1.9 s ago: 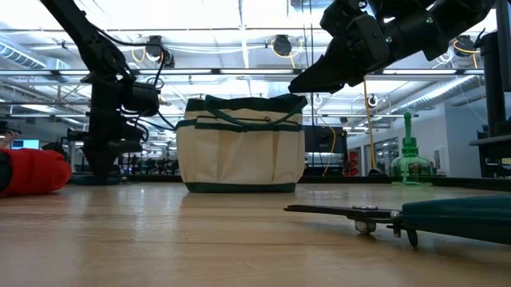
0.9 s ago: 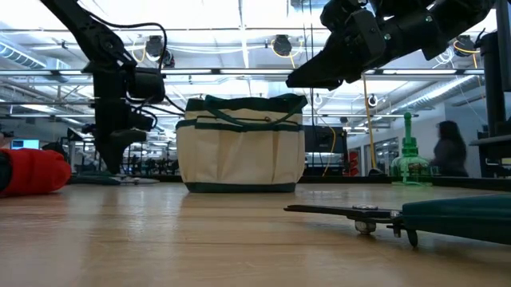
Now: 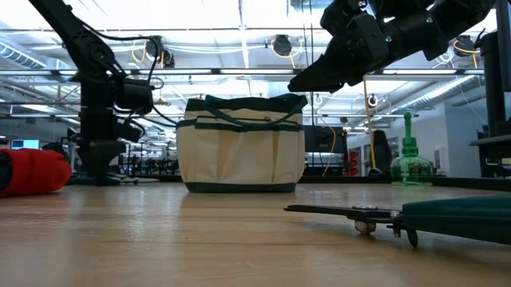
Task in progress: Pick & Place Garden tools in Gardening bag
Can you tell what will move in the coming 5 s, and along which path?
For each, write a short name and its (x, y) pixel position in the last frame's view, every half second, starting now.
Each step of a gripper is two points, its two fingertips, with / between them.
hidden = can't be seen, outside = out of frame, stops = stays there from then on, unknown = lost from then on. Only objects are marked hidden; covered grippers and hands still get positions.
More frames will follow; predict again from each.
green-handled pruning shears: (112, 180) (111, 180) (119, 172) (144, 147) (176, 107) (205, 47) (224, 20) (237, 11) hidden hidden hidden
robot's left gripper: (93, 183)/(97, 187) (95, 190)/(96, 191) (105, 182)/(106, 183) (144, 151)/(146, 150) (175, 120)/(176, 118) (201, 54)/(202, 53) (223, 34)/(225, 32) (238, 22)/(239, 20) (248, 30)/(249, 28) (248, 95)/(249, 95) (220, 136)/(221, 136)
robot's right gripper: (297, 83)/(295, 87) (300, 90)/(298, 94) (321, 78)/(318, 83) (346, 62)/(341, 68) (353, 62)/(348, 69) (356, 72)/(351, 78) (356, 72)/(352, 78) (354, 69)/(349, 75) (347, 58)/(343, 65) stops

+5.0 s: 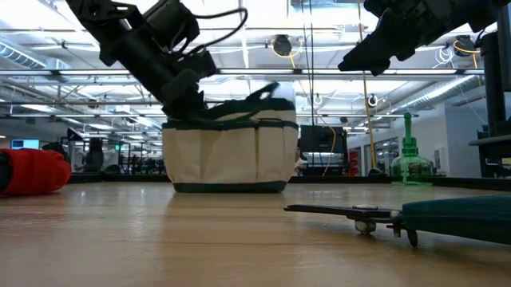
robot's left gripper: (220, 136)/(221, 136) (211, 145)/(210, 145) (216, 141)/(213, 144) (231, 125)/(232, 125) (241, 111)/(242, 109) (254, 81)/(256, 78) (256, 70)/(260, 67) (257, 69)/(259, 67) (256, 71)/(259, 69) (255, 70)/(259, 68) (250, 86)/(254, 84)
robot's right gripper: (346, 57)/(342, 64) (346, 57)/(342, 64) (347, 58)/(342, 64) (345, 60)/(339, 68) (349, 73)/(339, 88) (370, 51)/(354, 78) (413, 42)/(389, 80) (423, 35)/(401, 87) (493, 68)/(471, 123) outside outside

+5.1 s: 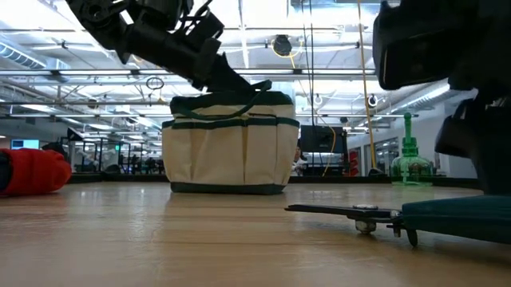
beige canvas gardening bag with green trim: (231, 144) (231, 144) (231, 144) (231, 144) (231, 144) (231, 144) (231, 144) (231, 144) (236, 143) (239, 143) (241, 143)
green-handled garden snips: (423, 218) (399, 210) (365, 169) (330, 129) (297, 86) (263, 44) (236, 13) (246, 53) (253, 99) (248, 82) (242, 65)
robot's left gripper: (249, 89)/(253, 88) (248, 93)/(251, 92) (244, 95)/(248, 95) (240, 80)/(244, 80) (222, 53)/(226, 51) (211, 27)/(214, 23) (204, 24)/(208, 21) (197, 34)/(202, 34) (196, 37)/(201, 36) stops
robot's right gripper: outside/(493, 222) (436, 209)/(424, 208) (402, 204)/(397, 202) (339, 124)/(337, 125) (282, 65)/(282, 67) (245, 28)/(246, 30) (246, 22)/(248, 24) (253, 59)/(255, 61) (277, 109)/(278, 109) (282, 109)/(282, 109) (263, 80)/(263, 80)

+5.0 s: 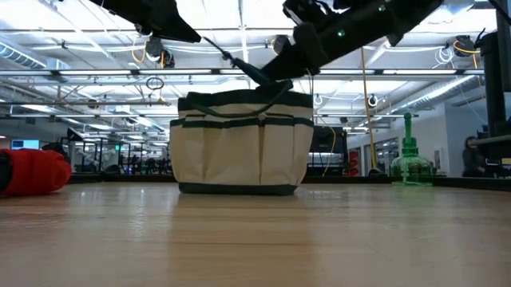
robot's left gripper: (196, 39)/(201, 39) (195, 40)/(201, 39) (193, 47)/(199, 47) (194, 47)/(199, 46) (192, 50)/(197, 50) (189, 58)/(194, 57) stops
robot's right gripper: (263, 80)/(263, 80) (254, 102)/(255, 101) (269, 121)/(270, 120) (274, 130)/(272, 128) (274, 119)/(272, 116) (276, 90)/(275, 91) (278, 92)/(277, 93) (290, 96)/(289, 95) (319, 70)/(324, 69) (351, 81)/(356, 76) (402, 101)/(410, 94)

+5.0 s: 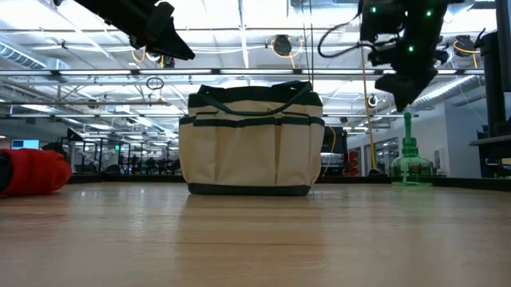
translucent green spray bottle: (410, 155) (410, 155) (410, 155) (410, 155) (402, 155) (386, 154) (343, 119) (300, 85) (259, 56) (251, 79) (245, 98)
robot's left gripper: (189, 57)/(195, 56) (189, 57)/(195, 56) (189, 57)/(195, 56) (189, 57)/(195, 56) (189, 57)/(195, 56) (189, 57)/(194, 57) (189, 58)/(194, 58) (189, 58)/(194, 57) (189, 58)/(195, 57) (200, 45)/(204, 42) (227, 53)/(227, 50)
robot's right gripper: (402, 101)/(410, 94) (421, 116)/(429, 107) (400, 130)/(414, 122) (399, 134)/(414, 127) (403, 131)/(410, 128) (394, 131)/(396, 130) (342, 83)/(344, 84) (320, 58)/(321, 60) (294, 48)/(295, 50) (284, 69)/(286, 72) (279, 91)/(281, 94)

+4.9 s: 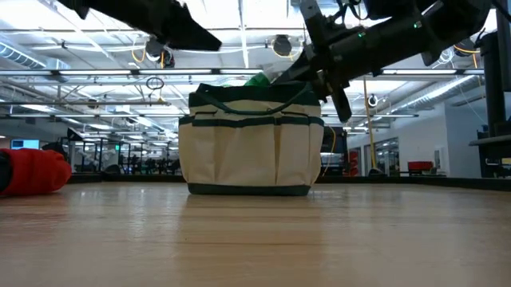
beige canvas gardening bag with green trim: (251, 141) (251, 141) (251, 141) (251, 141) (251, 141) (244, 141) (240, 142) stops
translucent green spray bottle: (245, 98) (245, 100) (245, 102) (245, 102) (246, 103) (250, 105) (246, 105) (249, 110) (254, 113) stops
robot's left gripper: (219, 45)/(220, 42) (251, 72)/(252, 69) (267, 86)/(272, 82) (271, 92)/(275, 90) (269, 98)/(270, 97) (262, 108)/(261, 108) (257, 117)/(254, 118) (256, 93)/(255, 94) (256, 94)/(255, 94) (266, 101)/(266, 101) (264, 105)/(264, 105)
robot's right gripper: (279, 89)/(281, 92) (280, 92)/(282, 95) (280, 93)/(283, 97) (280, 94)/(283, 98) (278, 83)/(282, 91) (300, 69)/(304, 79) (298, 70)/(302, 77) (292, 72)/(290, 69) (293, 82)/(290, 81) (286, 82)/(285, 83) (278, 73)/(278, 76)

